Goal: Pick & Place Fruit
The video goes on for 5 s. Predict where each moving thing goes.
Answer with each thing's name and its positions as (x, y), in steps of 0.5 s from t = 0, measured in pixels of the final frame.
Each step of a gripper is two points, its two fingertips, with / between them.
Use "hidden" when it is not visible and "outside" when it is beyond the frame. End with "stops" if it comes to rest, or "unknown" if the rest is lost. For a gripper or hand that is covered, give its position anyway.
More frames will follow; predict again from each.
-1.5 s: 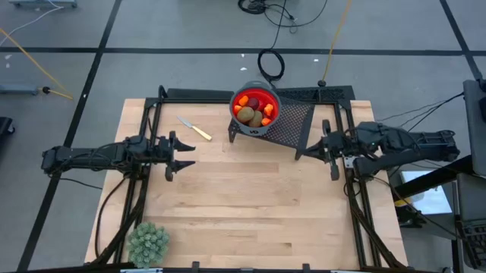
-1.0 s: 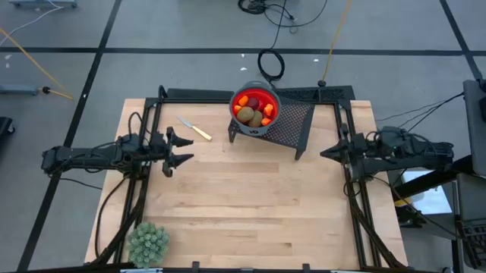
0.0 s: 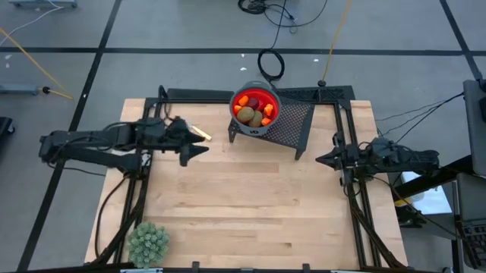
robot's left gripper: (206, 139)/(209, 148) (203, 132)/(212, 138) (197, 113)/(208, 115) (197, 102)/(209, 103) (197, 106)/(208, 104) (198, 118)/(209, 114) (194, 133)/(205, 128) (197, 133)/(207, 127) (193, 135)/(201, 127) stops

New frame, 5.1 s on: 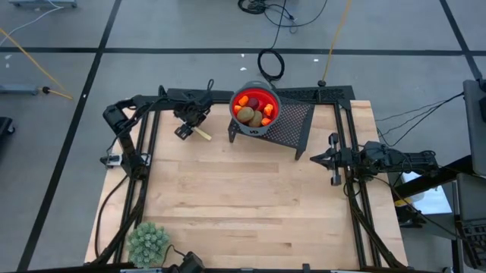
knife with cream handle: (194, 127) (195, 127) (195, 127) (196, 128) (197, 136) (197, 144) (200, 156) (207, 172) (218, 173) (232, 174) (243, 184)
robot's left gripper: (192, 132)/(198, 124) (193, 128)/(195, 126) (194, 128)/(195, 128) (195, 130)/(195, 130) (188, 133)/(189, 133) (191, 140)/(192, 140) (197, 154)/(198, 154) (205, 170)/(206, 170) (219, 172)/(220, 172) (232, 173)/(233, 173) (244, 185)/(245, 185)
robot's right gripper: (310, 159)/(310, 159) (310, 156)/(310, 156) (310, 156)/(310, 156) (310, 156)/(310, 156) (310, 157)/(310, 157) (310, 160)/(310, 160) (312, 165)/(312, 165) (307, 163)/(307, 163) (296, 179)/(296, 179) (288, 188)/(288, 188) (282, 201)/(282, 201)

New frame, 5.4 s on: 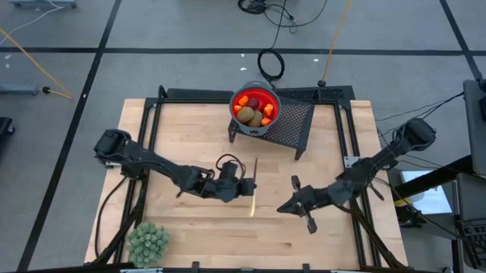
knife with cream handle: (254, 187) (260, 186) (267, 185) (266, 182) (265, 177) (264, 173) (263, 169) stops
robot's left gripper: (255, 186)/(256, 186) (268, 189)/(269, 189) (268, 185)/(269, 185) (267, 182)/(268, 183) (266, 177)/(267, 177) (266, 172)/(267, 172) (265, 171)/(266, 172) stops
robot's right gripper: (277, 211)/(277, 211) (281, 215)/(281, 215) (279, 210)/(279, 210) (276, 205)/(277, 200) (272, 195)/(274, 188) (267, 193)/(269, 187) (264, 185)/(267, 179) (262, 183)/(265, 179) (261, 182)/(264, 177) (259, 184)/(261, 179) (259, 185)/(261, 181)

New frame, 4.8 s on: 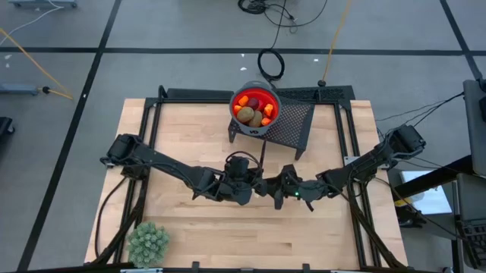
knife with cream handle: (261, 167) (261, 167) (260, 167) (259, 167) (259, 170) (258, 170) (258, 166) (263, 159) (266, 160) (268, 160) (269, 157)
robot's left gripper: (262, 169)/(263, 169) (262, 169)/(263, 170) (261, 169)/(262, 170) (261, 171)/(262, 171) (260, 173)/(261, 173) (261, 175)/(262, 176) (254, 166)/(255, 166) (266, 160)/(266, 161) (267, 159)/(267, 160) (270, 162)/(270, 162) (271, 159)/(272, 160)
robot's right gripper: (258, 185)/(261, 181) (258, 185)/(261, 180) (258, 186)/(262, 180) (258, 188)/(261, 182) (257, 190)/(260, 183) (257, 194)/(260, 186) (265, 195)/(267, 188) (270, 185)/(272, 178) (268, 181)/(270, 174) (266, 180)/(268, 173) (265, 174)/(267, 168)

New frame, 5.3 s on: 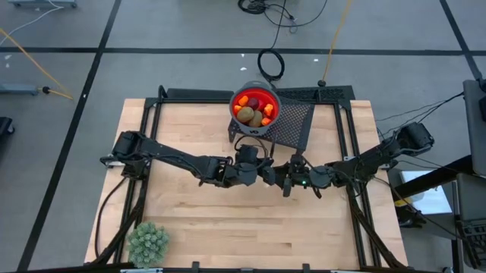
knife with cream handle: (271, 155) (271, 157) (271, 159) (271, 160) (271, 161) (271, 161) (281, 155) (293, 146) (299, 132) (300, 121) (298, 120)
robot's left gripper: (273, 159)/(273, 160) (273, 160)/(273, 161) (273, 160)/(274, 161) (272, 160)/(274, 162) (271, 159)/(276, 162) (263, 157)/(273, 163) (256, 155)/(267, 163) (252, 161)/(263, 169) (252, 166)/(262, 175) (244, 162)/(255, 172) (234, 161)/(244, 170)
robot's right gripper: (265, 174)/(267, 169) (265, 174)/(266, 172) (265, 174)/(266, 173) (265, 174)/(266, 173) (266, 174)/(266, 173) (266, 174)/(266, 173) (272, 171)/(272, 171) (287, 159)/(287, 159) (291, 143)/(291, 143) (294, 132)/(294, 133) (292, 132)/(292, 132)

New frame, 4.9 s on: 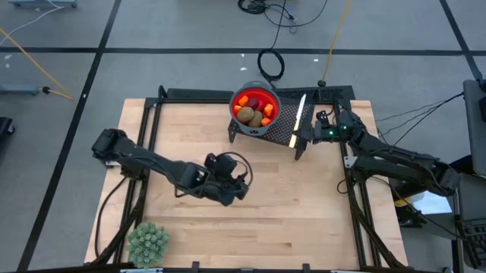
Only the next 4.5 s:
knife with cream handle: (298, 121) (298, 118) (297, 119) (294, 122) (292, 126) stops
robot's left gripper: (238, 162)/(248, 172) (223, 158)/(230, 168) (217, 154)/(222, 165) (215, 157)/(216, 167) (215, 159)/(215, 169) (215, 159)/(215, 170) (215, 161)/(215, 172) stops

